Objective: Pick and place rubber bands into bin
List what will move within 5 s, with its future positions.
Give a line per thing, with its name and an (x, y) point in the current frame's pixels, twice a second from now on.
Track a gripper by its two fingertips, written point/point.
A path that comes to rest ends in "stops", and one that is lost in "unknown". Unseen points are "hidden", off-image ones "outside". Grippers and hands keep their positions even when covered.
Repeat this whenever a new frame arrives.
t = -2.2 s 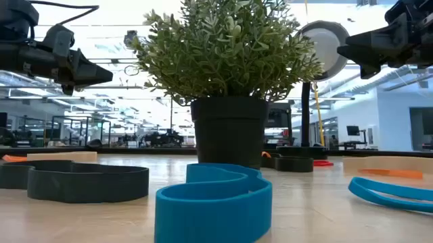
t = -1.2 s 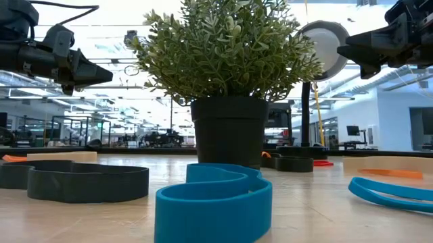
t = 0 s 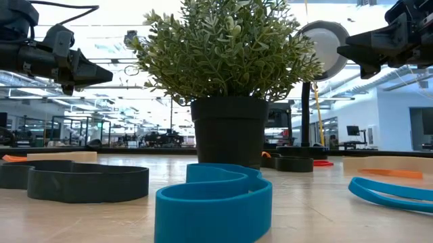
robot's left gripper: (113, 78)/(113, 75) (113, 78)/(113, 75) (113, 78)/(113, 75) (113, 77)/(113, 73) (113, 79)/(113, 67) (115, 82)/(112, 66) (114, 96)/(113, 89) (105, 130)/(100, 131) (95, 145)/(89, 148) (90, 156)/(84, 160) (87, 158)/(85, 159)

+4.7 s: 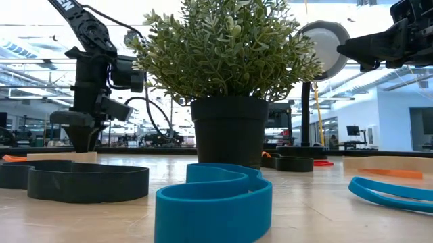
beige rubber band: (62, 157) (62, 157) (70, 141) (108, 80) (45, 41) hidden hidden hidden hidden hidden hidden
robot's left gripper: (90, 157)/(84, 160) (87, 158)/(86, 159) (93, 125)/(93, 125) (108, 58)/(108, 58) (53, 10)/(52, 10) outside outside outside outside outside (80, 84)/(82, 82)

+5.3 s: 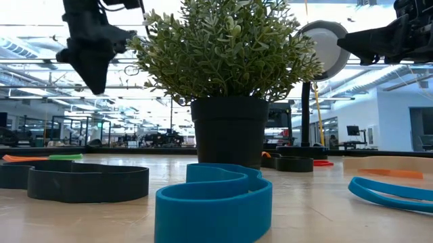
green rubber band: (66, 157) (66, 157) (66, 157) (66, 157) (66, 157) (66, 157) (66, 157) (66, 157) (66, 157) (81, 144) (100, 101)
robot's left gripper: (98, 94)/(102, 93) (90, 103)/(95, 103) (69, 125)/(74, 126) (59, 144)/(64, 144) (59, 149)/(65, 150) (53, 156)/(58, 157) (52, 159)/(58, 160) (56, 160)/(57, 160) (57, 160)/(57, 160) (77, 143)/(77, 143) (96, 99)/(96, 99)

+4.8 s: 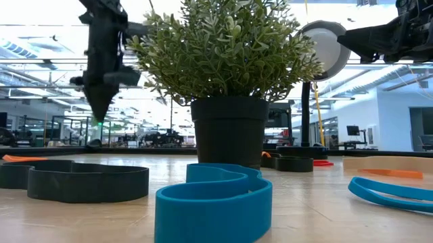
green rubber band: (104, 124) (85, 73) (28, 46) hidden hidden hidden hidden hidden hidden hidden hidden
robot's left gripper: (98, 120)/(98, 120) (83, 64)/(83, 64) (6, 39)/(6, 39) outside outside outside outside outside outside outside outside

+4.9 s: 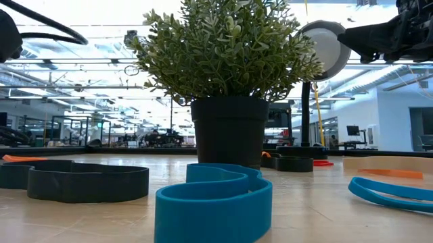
robot's left gripper: outside outside (60, 28)/outside (98, 6)/outside (109, 56)/(110, 41) (61, 108)/(70, 106) (39, 125)/(50, 127) (35, 131)/(42, 134) (35, 140)/(38, 144) (41, 140)/(40, 143) (26, 145)/(22, 149)

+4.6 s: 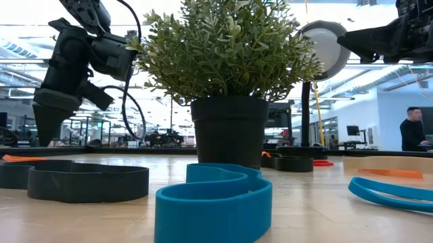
robot's left gripper: (42, 140)/(40, 143) (27, 146)/(22, 150) (39, 150)/(32, 153) (32, 152)/(23, 156) (36, 154)/(27, 158) (25, 161)/(15, 165) (26, 163)/(26, 163) (28, 162)/(27, 163) (39, 161)/(37, 163) (40, 161)/(34, 165) (33, 163)/(26, 166)

